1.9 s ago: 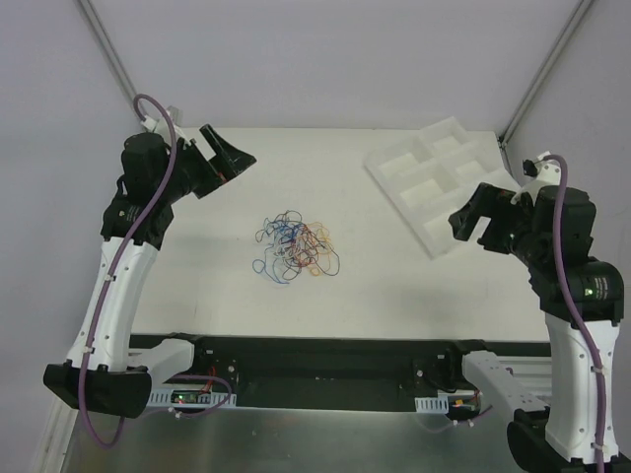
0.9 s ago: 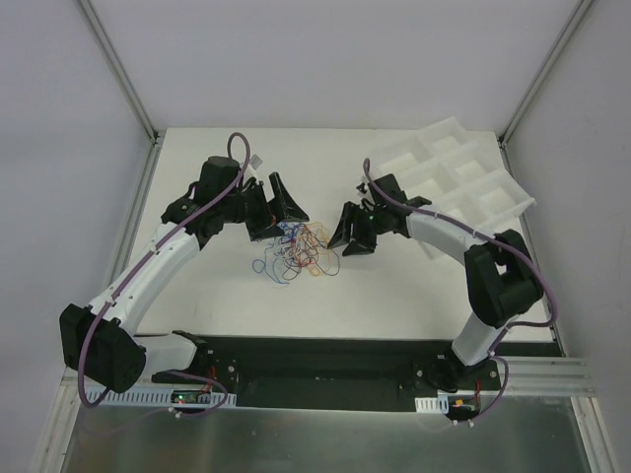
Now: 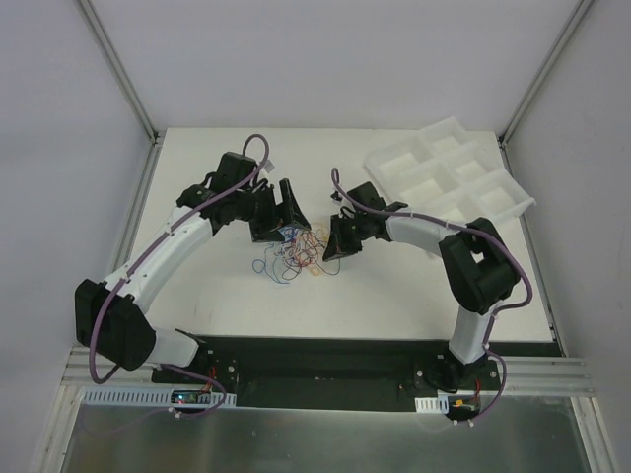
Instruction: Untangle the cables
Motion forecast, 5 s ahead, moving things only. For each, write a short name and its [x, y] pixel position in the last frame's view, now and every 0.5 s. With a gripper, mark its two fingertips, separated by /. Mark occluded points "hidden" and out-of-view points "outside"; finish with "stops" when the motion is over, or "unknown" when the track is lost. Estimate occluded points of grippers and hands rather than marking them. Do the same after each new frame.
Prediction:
yellow cable: [317, 247] [334, 208] [352, 169] [368, 191] [391, 168] [390, 187] [430, 162] [462, 183] [448, 204] [447, 208] [467, 206]
black cable: [299, 251] [289, 254] [279, 257] [251, 257] stops
red cable: [302, 249] [287, 255] [271, 260] [244, 260] stops
blue cable: [273, 256] [261, 258] [250, 259] [218, 258] [222, 254] stops
tangle of purple, blue and white cables: [288, 244] [278, 248] [268, 251] [240, 250] stops
robot's left gripper: [285, 238]/[309, 226] [296, 258]/[321, 250] [265, 268]/[287, 259] [237, 266]/[262, 256] [243, 219]/[270, 208] [287, 212]/[312, 205] [291, 216]/[316, 208] [286, 215]/[313, 210] [284, 216]/[311, 212] [282, 219]/[310, 215] [281, 224]/[308, 218]
robot's right gripper: [324, 259]/[324, 259] [324, 247]/[324, 247] [377, 153]/[377, 153] [406, 139]/[406, 139] [396, 158]/[396, 158] [408, 157]/[408, 157] [454, 125]/[454, 125] [489, 135]/[489, 135] [464, 205]/[464, 205] [474, 208]/[474, 208] [495, 197]/[495, 197]

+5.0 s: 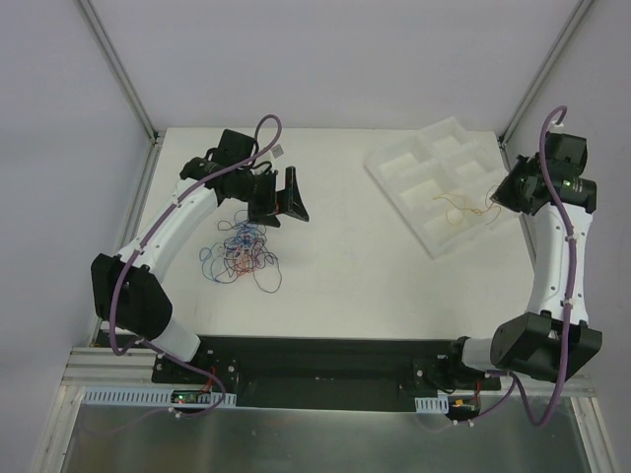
yellow cable: [468, 206] [471, 209] [473, 208] [455, 204] [450, 203] [475, 221] [471, 220] [477, 236] [456, 225] [446, 225] [446, 225]
robot's left gripper: [281, 224]/[308, 218] [279, 225]/[307, 219] [280, 226]/[308, 220] [279, 226]/[307, 222] [274, 226]/[302, 224] [274, 228]/[303, 226] [272, 233]/[301, 230] [274, 231]/[302, 229] [272, 232]/[301, 231] [271, 233]/[300, 232] [264, 235]/[295, 233]
robot's right gripper: [494, 198]/[494, 198] [500, 201]/[500, 201] [503, 198]/[503, 198] [470, 201]/[470, 201] [461, 206]/[461, 206] [497, 217]/[497, 217] [488, 216]/[488, 216] [506, 231]/[506, 231] [470, 203]/[470, 203] [461, 222]/[461, 222] [454, 218]/[454, 218]

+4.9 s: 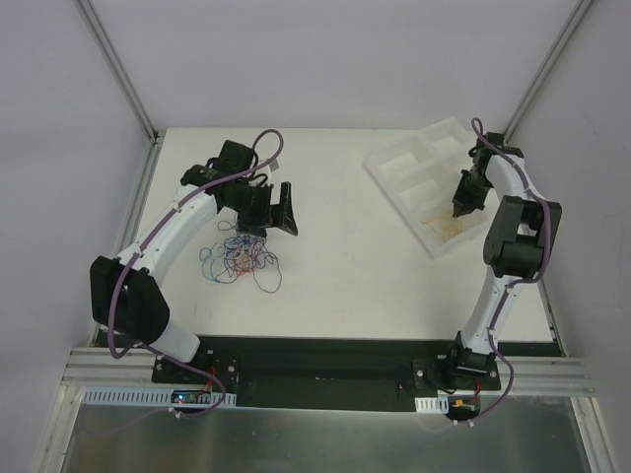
black cable: [252, 259] [252, 259] [252, 259] [253, 259] [257, 259] [261, 256] [268, 255] [291, 263] [338, 196] [390, 174] [391, 174]
red cable: [243, 260] [243, 260] [243, 260] [244, 258] [251, 245] [255, 244] [262, 248] [287, 279] [271, 270] [256, 263] [254, 264]
blue cable: [222, 254] [222, 254] [222, 254] [222, 254] [222, 254] [221, 255] [221, 256] [221, 256] [215, 252] [208, 240] [207, 239]
tangle of purple, blue and white cables: [242, 248] [242, 248] [242, 248] [242, 248] [243, 247] [244, 247] [244, 247] [244, 249] [236, 245] [228, 239] [228, 238]
robot's left gripper: [267, 235]/[297, 232] [230, 240]/[261, 227] [243, 271]/[268, 262] [250, 287]/[263, 279] [265, 266]/[266, 265] [281, 251]/[282, 250] [281, 252]/[283, 250] [273, 268]/[296, 249] [287, 284]/[306, 270] [252, 269]/[272, 254] [251, 257]/[275, 243]
robot's right gripper: [455, 216]/[455, 216] [445, 213]/[469, 221] [390, 245]/[416, 247] [390, 257]/[415, 258] [372, 260]/[396, 260] [311, 242]/[329, 256] [290, 268]/[291, 269] [324, 263]/[324, 263] [345, 202]/[345, 202] [423, 123]/[423, 123] [437, 114]/[437, 114]

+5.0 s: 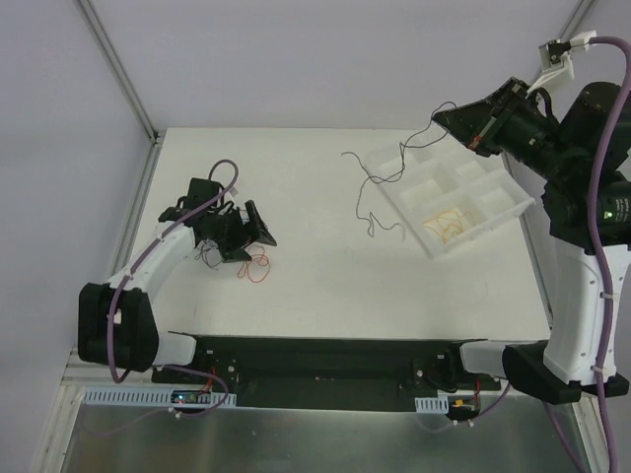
black cable: [391, 174] [412, 159] [428, 156] [434, 155] [438, 163] [435, 175] [431, 187] [428, 190] hidden hidden hidden
red cable: [254, 264] [254, 264] [254, 264] [254, 264] [254, 264] [254, 264] [254, 264] [254, 264] [254, 264] [254, 264] [276, 268]
robot's left gripper: [252, 257]/[275, 243] [266, 250]/[291, 237] [273, 233]/[299, 221] [276, 213]/[303, 205] [276, 216]/[303, 207] [274, 217]/[302, 208] [269, 218]/[298, 211] [261, 229]/[291, 223] [249, 246]/[272, 240] [239, 264]/[266, 262] [282, 262]/[283, 262]
robot's right gripper: [437, 114]/[437, 114] [435, 101]/[435, 101] [461, 96]/[461, 96] [478, 86]/[478, 86] [472, 105]/[472, 105] [453, 153]/[453, 153] [431, 174]/[431, 174] [419, 183]/[434, 190] [403, 182]/[423, 191] [370, 263]/[390, 266] [373, 255]/[392, 257]

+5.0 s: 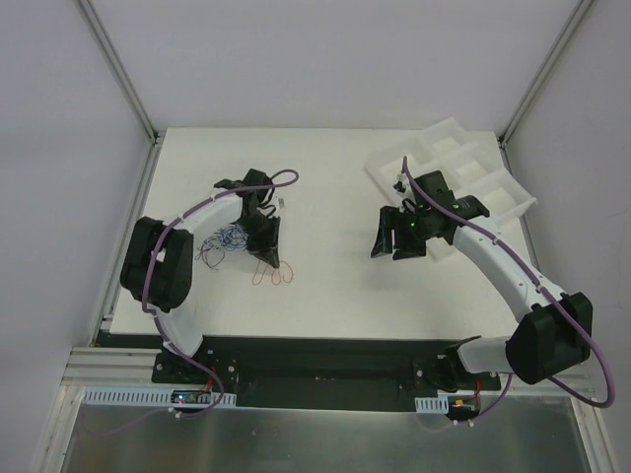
red cable: [273, 272] [323, 208] [324, 212] [325, 215] [366, 175] [398, 158] [399, 165] stops
blue cable: [207, 239] [207, 239] [207, 239] [207, 239] [207, 239] [207, 239] [207, 239] [233, 236] [271, 250] [287, 257] [288, 257]
tangle of purple, blue and white cables: [228, 238] [228, 238] [228, 238] [228, 238] [228, 238] [228, 238] [228, 238] [247, 238] [285, 258] [302, 267] [302, 267]
robot's left gripper: [278, 265]/[279, 265] [324, 202]/[325, 202] [328, 206]/[329, 206] [320, 209]/[336, 202] [254, 232]/[280, 219] [242, 229]/[271, 221] [191, 234]/[222, 223] [214, 245]/[238, 237] [272, 261]/[300, 261] [247, 245]/[267, 239] [265, 251]/[267, 250]
robot's right gripper: [373, 255]/[393, 257] [355, 223]/[375, 219] [330, 215]/[344, 214] [329, 216]/[329, 216] [373, 171]/[373, 171] [416, 143]/[416, 143] [396, 155]/[410, 164] [373, 192]/[390, 199] [359, 247]/[376, 250] [316, 242]/[331, 241] [316, 247]/[331, 246]

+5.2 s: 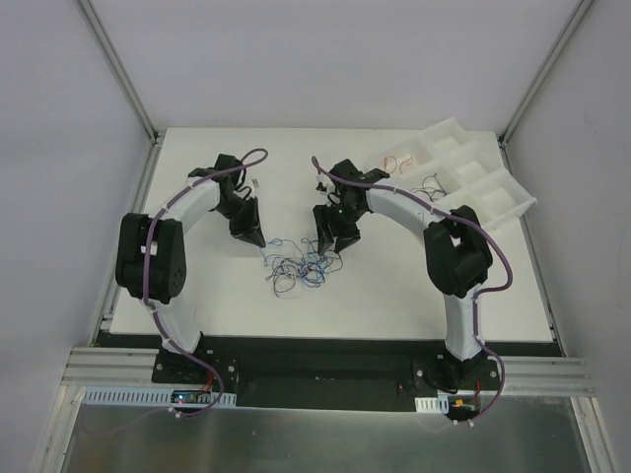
blue cable: [289, 257] [294, 204] [300, 159] [315, 172] [323, 202] [342, 221] [338, 231] [338, 227] [369, 205] [436, 163] [492, 180]
robot's left gripper: [264, 245]/[265, 244] [281, 161]/[282, 161] [286, 122]/[287, 121] [290, 138]/[291, 138] [309, 174]/[310, 174] [328, 198]/[329, 197] [335, 198]/[336, 197] [338, 192]/[339, 191] [303, 202]/[328, 193] [262, 230]/[292, 229] [258, 207]/[287, 209]
robot's right gripper: [320, 254]/[335, 252] [338, 272]/[354, 269] [320, 214]/[340, 205] [332, 215]/[352, 211] [362, 211]/[381, 207] [336, 210]/[347, 195] [324, 215]/[340, 198] [334, 212]/[335, 211] [353, 206]/[353, 206] [444, 152]/[444, 152] [527, 159]/[527, 159]

